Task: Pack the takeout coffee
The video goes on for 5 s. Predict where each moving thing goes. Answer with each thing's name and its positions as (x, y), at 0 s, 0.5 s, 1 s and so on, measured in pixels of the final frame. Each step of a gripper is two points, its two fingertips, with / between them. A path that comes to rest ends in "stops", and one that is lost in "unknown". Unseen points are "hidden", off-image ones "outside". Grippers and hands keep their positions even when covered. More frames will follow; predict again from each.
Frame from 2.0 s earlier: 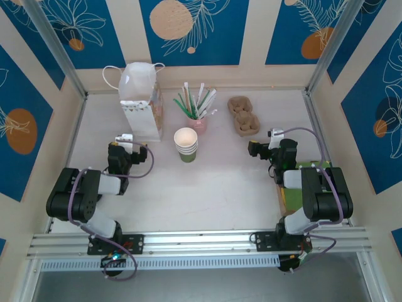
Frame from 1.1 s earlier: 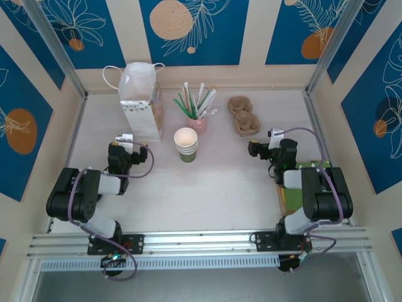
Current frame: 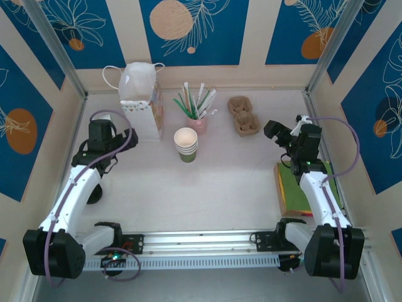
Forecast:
green paper cup: (186, 142) (186, 142) (186, 142) (186, 142) (187, 142) (187, 140) (185, 134) (180, 127) (180, 132) (186, 152) (192, 173)
robot's left gripper: (108, 142)/(130, 134) (143, 139)/(159, 134) (168, 136)/(177, 135) (173, 137)/(177, 137) (176, 137)/(176, 137) (176, 135)/(176, 135) (173, 130)/(173, 130) (168, 120)/(168, 120) (166, 133)/(166, 133) (176, 165)/(176, 165) (182, 172)/(182, 172)
robot's right gripper: (270, 124)/(287, 133) (242, 126)/(261, 132) (229, 131)/(250, 133) (229, 132)/(250, 133) (229, 132)/(251, 133) (230, 132)/(251, 133) (230, 133)/(251, 134) (228, 134)/(250, 135) (225, 135)/(247, 135) stops

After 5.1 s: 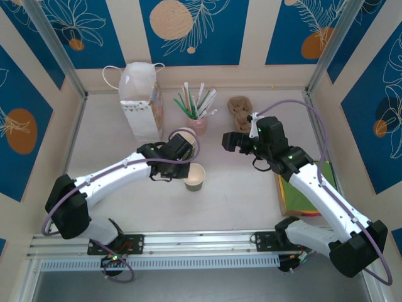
robot's left gripper: (183, 172)/(183, 172) (182, 173)/(184, 173) (173, 170)/(189, 171) (139, 160)/(164, 158) (101, 173)/(122, 165) (92, 181)/(108, 173) (93, 186)/(106, 180) (96, 187)/(105, 182) (99, 185)/(102, 183) (96, 183)/(101, 180) (97, 186)/(105, 182)
robot's right gripper: (226, 138)/(247, 138) (226, 138)/(247, 139) (225, 138)/(247, 139) (213, 135)/(234, 133) (191, 140)/(212, 135) (177, 138)/(198, 131) (175, 140)/(196, 133) stops

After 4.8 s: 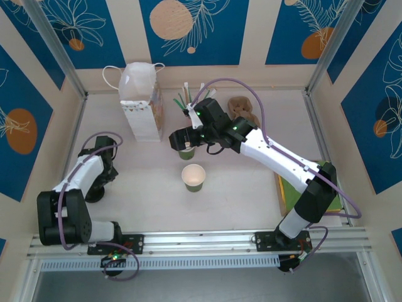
black cup lid: (93, 191) (94, 190) (94, 191) (94, 190) (100, 186) (113, 178) (120, 174) (123, 172) (122, 170) (126, 165) (135, 158)
stack of black cup lids: (94, 192) (94, 191) (94, 191) (94, 191) (101, 187) (113, 179) (120, 175) (123, 173) stops
robot's left gripper: (96, 186)/(103, 181) (100, 186)/(104, 184) (100, 184)/(101, 183) (99, 181)/(100, 180) (106, 182)/(107, 181) (129, 170)/(131, 169) (131, 170)/(136, 169) (132, 169)/(134, 168) (131, 168)/(131, 168) (129, 166)/(130, 165) (136, 161)/(137, 161)
robot's right gripper: (174, 141)/(194, 134) (174, 142)/(195, 135) (174, 143)/(194, 136) (173, 144)/(194, 136) (174, 143)/(195, 136) (177, 146)/(198, 138) (182, 146)/(203, 139) stops

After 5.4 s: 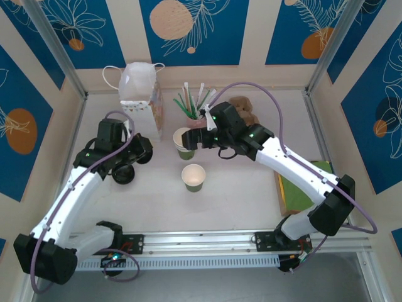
black cup lid: (141, 152) (153, 136) (165, 119) (173, 110) (173, 110) (174, 110) (174, 110) (174, 110) (179, 112) (184, 113) (189, 115)
robot's left gripper: (151, 146)/(152, 146) (165, 124)/(165, 124) (172, 108)/(172, 107) (173, 103)/(172, 102) (173, 102)/(172, 101) (173, 104)/(172, 103) (172, 103)/(172, 102) (173, 103)/(172, 102) (172, 103)/(172, 102) (174, 109)/(173, 104) (164, 115)/(168, 108)
robot's right gripper: (186, 139)/(208, 135) (190, 125)/(208, 129) (186, 112)/(196, 123) (180, 105)/(184, 120) (177, 104)/(181, 120) (174, 103)/(178, 118) (174, 103)/(177, 116) (172, 103)/(175, 117) (173, 104)/(175, 115) (176, 105)/(179, 116) (189, 111)/(194, 120)

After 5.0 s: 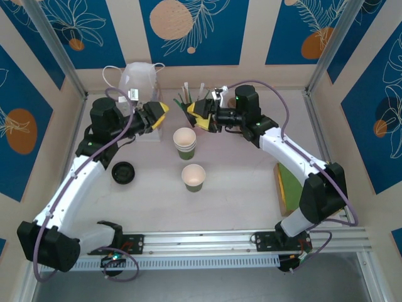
black cup lid: (189, 115) (190, 138) (190, 158) (190, 170) (191, 172) (191, 174) stops
robot's left gripper: (164, 115)/(167, 108) (152, 141)/(170, 133) (144, 154)/(165, 148) (142, 160)/(164, 154) stops
robot's right gripper: (189, 111)/(194, 120) (191, 136)/(202, 139) (189, 162)/(201, 156) (189, 175)/(201, 165) (190, 178)/(201, 167) (189, 180)/(200, 168) (189, 180)/(201, 168) (190, 180)/(201, 167) (190, 180)/(202, 168) (191, 180)/(203, 167) (190, 181)/(205, 166)

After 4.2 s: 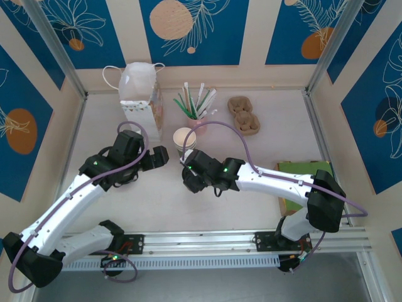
robot's left gripper: (142, 161)/(164, 155) (142, 161)/(164, 155) (144, 162)/(166, 156) (157, 171)/(176, 166) (171, 176)/(185, 174) (177, 173)/(188, 171) (179, 169)/(191, 167) (182, 173)/(192, 172) stops
robot's right gripper: (191, 180)/(202, 168) (190, 180)/(203, 167) (191, 179)/(207, 164) (200, 163)/(217, 159) (204, 168)/(214, 168) (202, 171)/(212, 171) (203, 172)/(211, 172) stops

